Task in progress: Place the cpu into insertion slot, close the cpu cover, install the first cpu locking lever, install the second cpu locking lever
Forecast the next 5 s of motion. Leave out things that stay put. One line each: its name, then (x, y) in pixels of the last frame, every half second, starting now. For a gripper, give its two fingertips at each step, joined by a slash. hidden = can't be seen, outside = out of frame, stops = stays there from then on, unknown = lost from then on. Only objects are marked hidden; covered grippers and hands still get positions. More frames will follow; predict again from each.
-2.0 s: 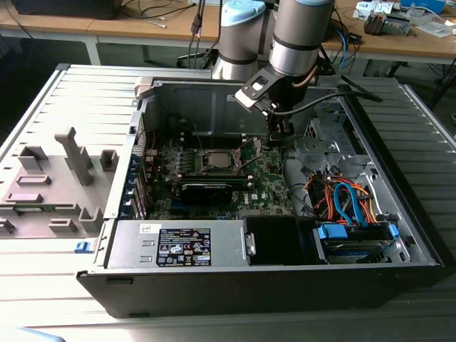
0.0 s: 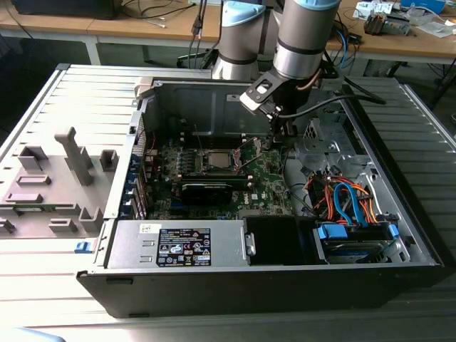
metal CPU socket cover: (248, 152) (247, 152) (245, 152) (244, 151) (243, 151) (242, 150) (239, 150) (235, 150) (232, 150) (221, 159) (220, 160)
gripper: (275, 147)/(275, 147) (275, 148)/(275, 148) (270, 148)/(270, 148) (262, 148)/(262, 148) (257, 148)/(257, 148) (255, 150)/(255, 149) (250, 150)/(250, 150) (245, 150)/(245, 150) (241, 150)/(241, 150) (232, 153)/(232, 153) (219, 157)/(218, 156)

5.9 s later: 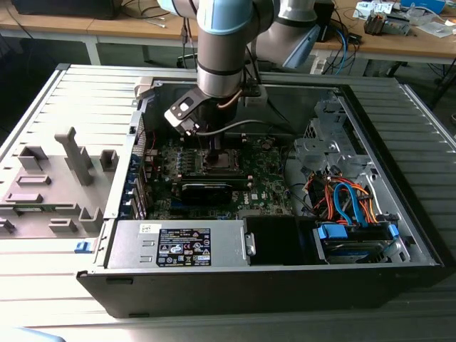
gripper: (214, 160)/(214, 160) (214, 161)/(214, 161) (214, 162)/(214, 162) (215, 160)/(215, 160) (220, 158)/(220, 158) (225, 156)/(225, 156) (226, 149)/(225, 149) (226, 143)/(226, 143) stops

